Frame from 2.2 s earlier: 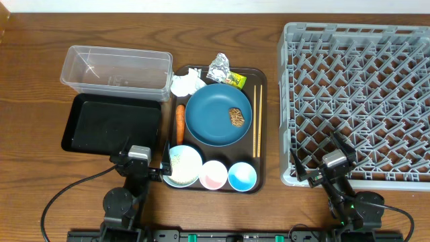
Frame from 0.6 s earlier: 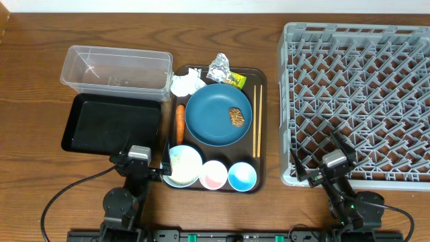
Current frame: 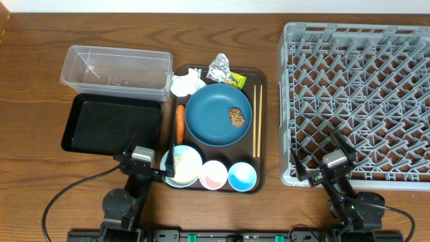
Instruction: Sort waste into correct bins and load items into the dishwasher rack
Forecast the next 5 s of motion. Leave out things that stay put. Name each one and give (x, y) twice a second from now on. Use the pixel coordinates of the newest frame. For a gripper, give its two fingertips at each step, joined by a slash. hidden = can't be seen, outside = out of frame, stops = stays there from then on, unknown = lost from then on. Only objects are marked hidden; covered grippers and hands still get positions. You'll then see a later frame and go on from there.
pink cup: (213, 175) (213, 175) (213, 175) (213, 175) (213, 175) (213, 175) (213, 176) (212, 176) (214, 166) (214, 133) (209, 100)
robot's left gripper: (138, 133)/(173, 141) (135, 119)/(174, 133) (165, 90)/(197, 103) (186, 136)/(215, 147) (185, 157)/(215, 171) (193, 168)/(210, 177) (204, 174)/(207, 176) (202, 177)/(203, 177) (204, 169)/(204, 170) (202, 112)/(203, 112) (202, 97)/(202, 97)
robot's right gripper: (293, 148)/(328, 132) (307, 137)/(348, 120) (307, 89)/(344, 82) (298, 86)/(331, 81) (297, 89)/(330, 84) (299, 88)/(332, 84) (299, 86)/(332, 82) (299, 86)/(332, 83) (299, 86)/(332, 83) (288, 89)/(313, 85) (237, 112)/(246, 88)

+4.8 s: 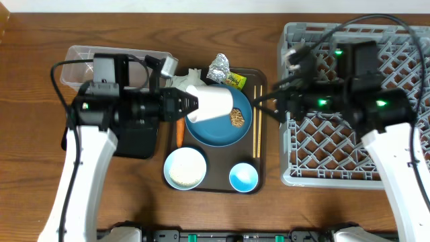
pink cup: (210, 103) (208, 95) (215, 101) (218, 97) (253, 83) (320, 89) (374, 134) (378, 145) (370, 147) (366, 146) (364, 143)
robot's left gripper: (201, 100)/(202, 101) (204, 97)/(204, 97) (213, 103)/(214, 103) (214, 101)/(214, 101) (208, 99)/(210, 94) (198, 95)/(199, 86) stops
robot's right gripper: (252, 103)/(267, 89) (227, 117)/(232, 88) (213, 122)/(217, 94) (216, 115)/(219, 97) (244, 96)/(251, 82) (335, 95)/(354, 101) (375, 135)/(394, 150) (368, 149)/(387, 162) (361, 139)/(378, 152) (353, 137)/(377, 156) (357, 117)/(368, 124)

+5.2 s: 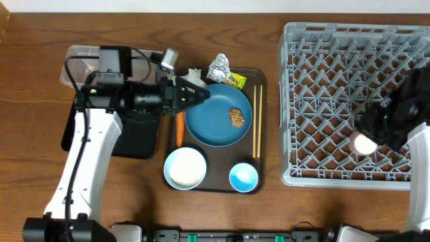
light blue cup: (243, 177) (243, 177) (243, 177) (243, 177) (243, 177) (243, 177) (242, 163) (238, 119) (233, 100) (228, 97) (227, 99)
robot's left gripper: (204, 99)/(210, 95) (198, 110)/(207, 106) (182, 118)/(197, 118) (199, 130)/(220, 139) (222, 156)/(238, 168) (230, 169)/(235, 173) (232, 156)/(233, 156) (220, 110)/(221, 111) (224, 98)/(224, 98) stops
robot's right gripper: (362, 132)/(362, 132) (370, 138)/(370, 138) (364, 113)/(373, 121) (361, 87)/(380, 100) (358, 88)/(379, 102) (359, 90)/(380, 104) (357, 92)/(378, 107) (309, 90)/(324, 89) (249, 102)/(256, 84) (261, 108)/(262, 87) (238, 118)/(237, 97)

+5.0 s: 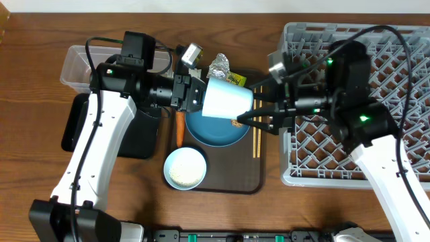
light blue cup: (227, 99) (228, 95) (289, 72) (362, 113) (419, 146) (413, 145) (408, 144) (403, 143) stops
robot's left gripper: (226, 99)/(226, 99) (224, 98)/(226, 97) (221, 92)/(224, 92) (221, 92)/(224, 92) (221, 92)/(224, 92) (221, 92)/(224, 92) (221, 92)/(224, 92) (221, 92)/(224, 92) (216, 103)/(234, 105) (196, 106)/(225, 118) (192, 105)/(222, 115)
robot's right gripper: (238, 118)/(237, 97) (233, 114)/(234, 98) (301, 88)/(312, 84) (412, 119)/(424, 134) (419, 143)/(428, 160) (411, 138)/(419, 154) (408, 139)/(416, 155) (406, 132)/(418, 155) (404, 100)/(418, 118) (372, 82)/(390, 92) (365, 82)/(385, 91)

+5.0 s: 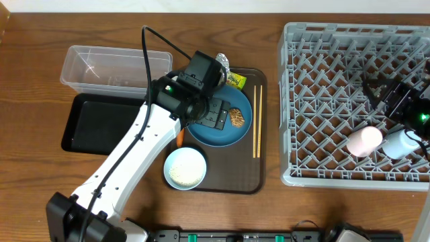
blue plate: (218, 114) (218, 114) (218, 114) (218, 114) (218, 114) (222, 115) (226, 125) (188, 116) (150, 107) (112, 106) (81, 105)
brown food scrap: (236, 117) (236, 117) (236, 117) (236, 117) (236, 117) (239, 118) (243, 130) (207, 121) (170, 112) hidden hidden
robot's left gripper: (192, 105)/(222, 115) (196, 113)/(222, 121) (180, 116)/(205, 119) (182, 109)/(206, 111) (177, 105)/(199, 108) (189, 116)/(197, 117) (196, 123)/(197, 123) (180, 108)/(180, 108) (108, 111)/(109, 111) (61, 116)/(62, 116) (65, 106)/(66, 106)
robot's right gripper: (365, 82)/(385, 91) (368, 81)/(388, 91) (368, 81)/(390, 92) (368, 81)/(390, 92) (365, 86)/(386, 98) (366, 87)/(387, 99) (368, 87)/(390, 100) (368, 87)/(390, 99) stops

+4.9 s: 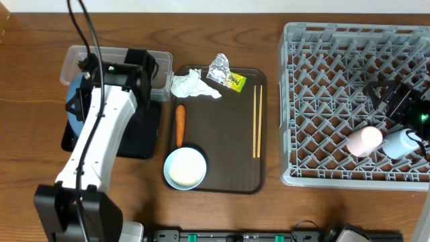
blue plate: (83, 106) (77, 101) (87, 101) (188, 75) (230, 89) (233, 95) (242, 90) (285, 78) (354, 59) (426, 39) hidden
robot's left gripper: (69, 107)/(69, 107) (63, 101)/(64, 101) (79, 99)/(80, 99) (160, 75)/(161, 75) (191, 81)/(192, 81) (189, 81)/(190, 81) (196, 80)/(197, 81) (181, 74)/(215, 84) (179, 77)/(215, 86) (177, 81)/(213, 90) (177, 84)/(212, 93)
robot's right gripper: (370, 85)/(392, 96) (370, 84)/(392, 96) (358, 84)/(379, 92) (314, 86)/(334, 82) (272, 86)/(287, 78) (286, 76)/(303, 70) (258, 89)/(267, 85) (275, 85)/(275, 85) (419, 65)/(419, 65) outside outside

